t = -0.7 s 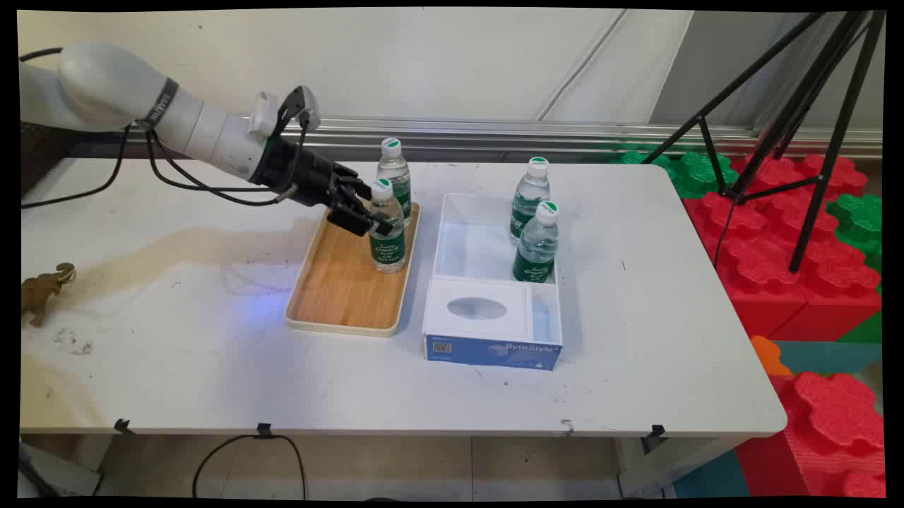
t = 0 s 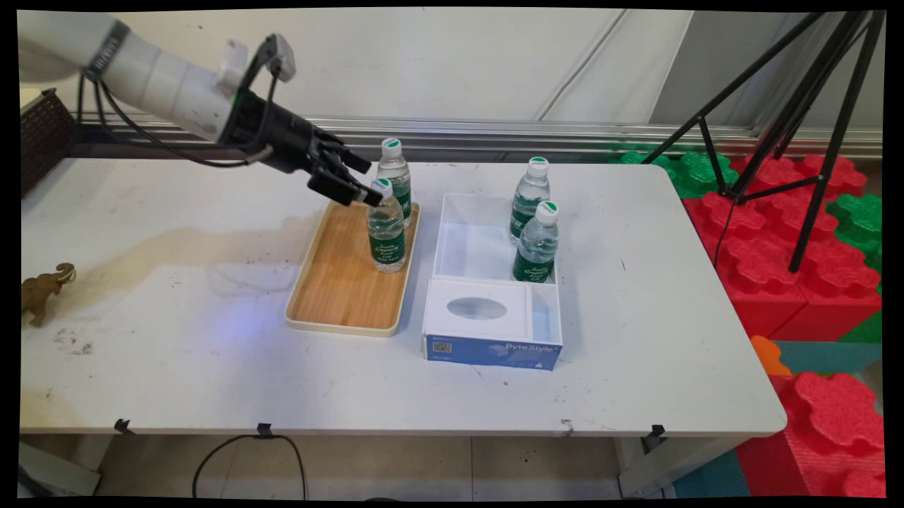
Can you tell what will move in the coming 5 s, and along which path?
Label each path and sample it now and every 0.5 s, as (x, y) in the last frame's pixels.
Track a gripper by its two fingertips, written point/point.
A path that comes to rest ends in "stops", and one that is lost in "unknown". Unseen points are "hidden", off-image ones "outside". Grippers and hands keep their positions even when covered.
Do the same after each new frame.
water bottle with green label: (537, 248) (537, 248) (537, 248) (537, 248) (537, 248) (537, 248) (537, 248) (537, 248) (535, 237) (533, 221) (493, 186)
black robot gripper: (380, 199)/(370, 167) (411, 214)/(397, 177) (443, 229)/(425, 188) (475, 244)/(454, 199) (510, 254)/(487, 211) (532, 254)/(511, 214) (552, 254)/(534, 217) (562, 252)/(545, 223) (563, 238)/(548, 214) (560, 218)/(547, 197) (521, 183)/(508, 159)

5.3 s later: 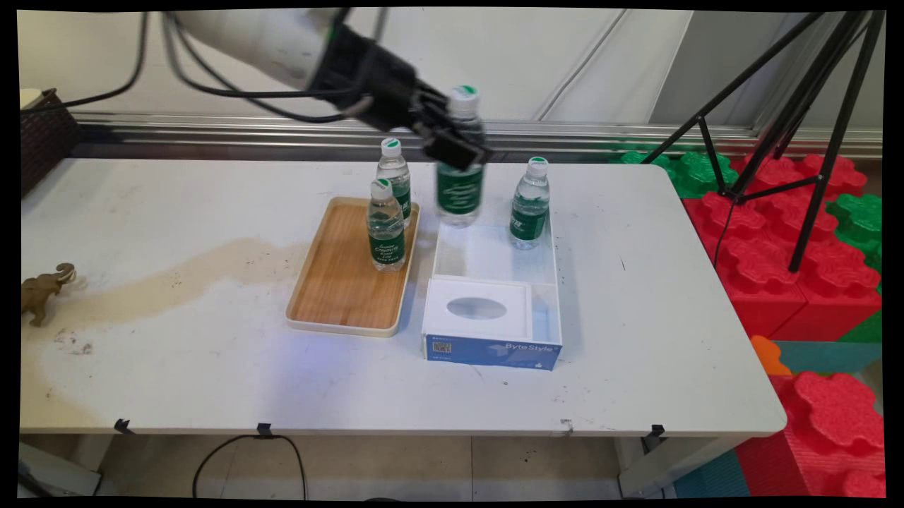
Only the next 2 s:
water bottle with green label: (460, 159) (389, 194) (357, 230) (361, 251) (365, 271)
black robot gripper: (489, 157)/(476, 130) (413, 192)/(403, 162) (377, 231)/(370, 200) (380, 253)/(374, 216) (382, 275)/(378, 231)

